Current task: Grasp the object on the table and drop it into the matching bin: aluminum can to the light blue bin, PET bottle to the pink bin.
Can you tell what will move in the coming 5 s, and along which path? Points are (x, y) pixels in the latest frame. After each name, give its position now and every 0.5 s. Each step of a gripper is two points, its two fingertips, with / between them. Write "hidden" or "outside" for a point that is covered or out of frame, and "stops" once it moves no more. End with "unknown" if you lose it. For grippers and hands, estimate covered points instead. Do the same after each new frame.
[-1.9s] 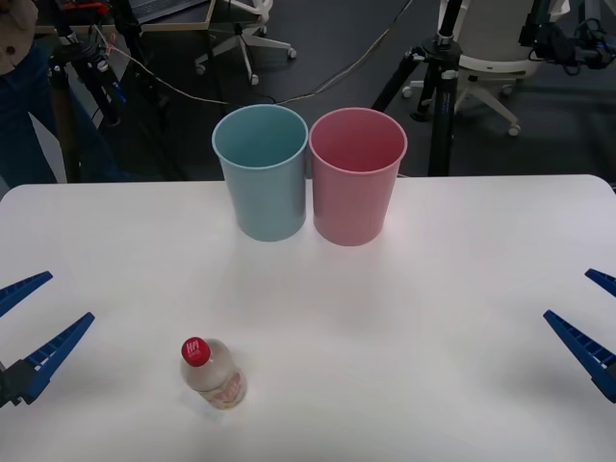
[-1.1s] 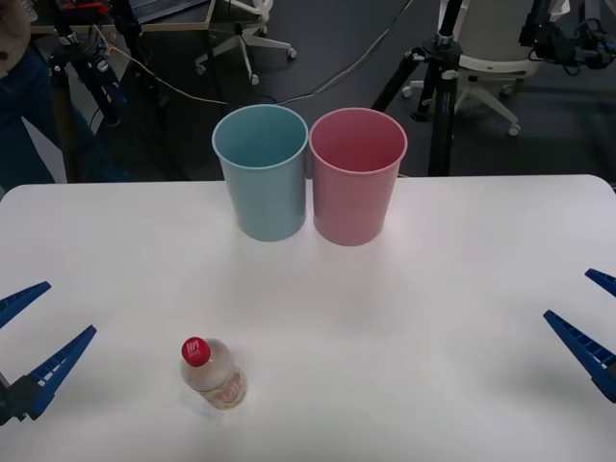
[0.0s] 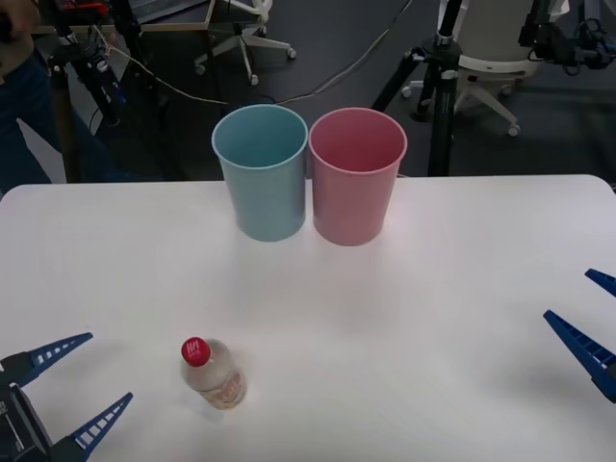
PET bottle with red cap: (215, 374) (215, 374) (215, 374) (216, 372) (220, 365) (219, 359) (211, 356) (178, 347) (174, 311) (185, 261) (195, 212)
left gripper: (90, 335)/(131, 396) (142, 341)/(176, 405) (186, 340)/(216, 407) (212, 336)/(239, 394) (225, 343)/(246, 380) (231, 347)/(247, 369) (220, 345)/(236, 367) (188, 337)/(206, 359) (185, 302)/(205, 325) (196, 253)/(217, 278) (208, 204)/(230, 230)

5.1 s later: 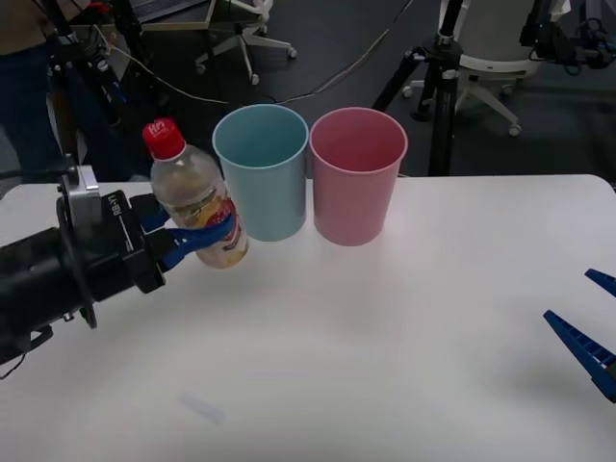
PET bottle with red cap: (198, 198) (261, 139) (297, 102) (332, 67) (356, 55) (374, 60) (381, 64) (371, 163) (345, 181) (344, 187) (347, 194)
left gripper: (211, 192)/(233, 218) (271, 137)/(295, 161) (306, 99)/(330, 122) (340, 62)/(362, 84) (362, 50)/(383, 71) (379, 54)/(401, 74) (387, 56)/(409, 76) (379, 63)/(427, 81) (375, 60)/(432, 81) (373, 58)/(429, 80) (356, 61)/(405, 88)

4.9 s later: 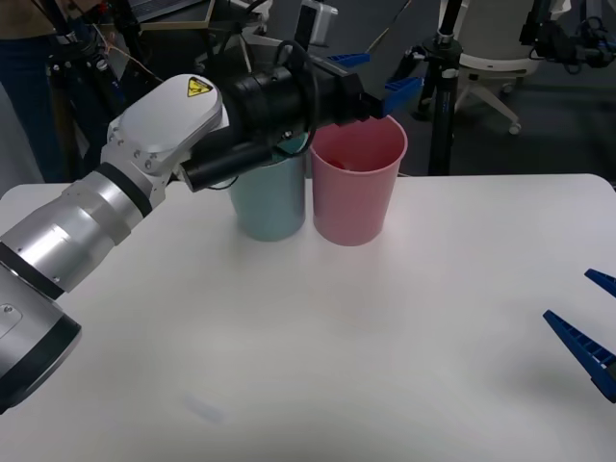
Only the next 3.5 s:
left gripper: (369, 57)/(421, 81) (320, 74)/(363, 107) (271, 90)/(306, 133) (215, 120)/(248, 167) (160, 166)/(200, 211) (115, 220)/(158, 265) (94, 273)/(140, 322) (84, 303)/(130, 354)

